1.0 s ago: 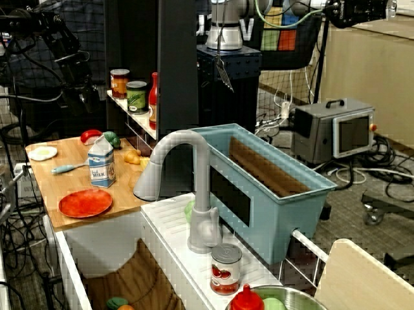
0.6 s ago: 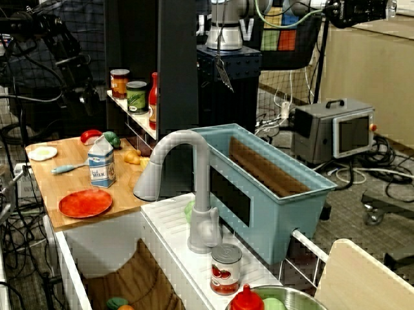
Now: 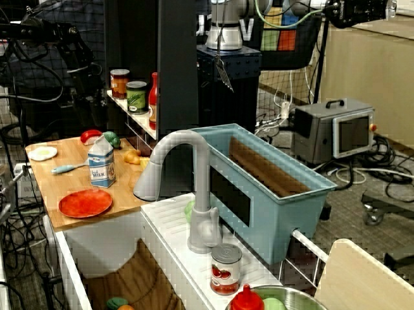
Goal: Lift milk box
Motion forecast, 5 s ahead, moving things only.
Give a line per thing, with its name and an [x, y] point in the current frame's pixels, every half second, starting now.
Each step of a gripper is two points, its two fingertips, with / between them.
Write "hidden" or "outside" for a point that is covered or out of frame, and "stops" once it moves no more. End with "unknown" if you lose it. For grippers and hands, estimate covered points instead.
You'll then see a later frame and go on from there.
black robot gripper: [85, 127]/[99, 127] [88, 135]/[103, 136] [89, 141]/[105, 143] [89, 143]/[105, 145] [90, 139]/[107, 142] [92, 135]/[111, 137] [92, 133]/[113, 134] [90, 134]/[112, 135] [89, 136]/[111, 136] [86, 143]/[108, 142] [82, 153]/[105, 150]

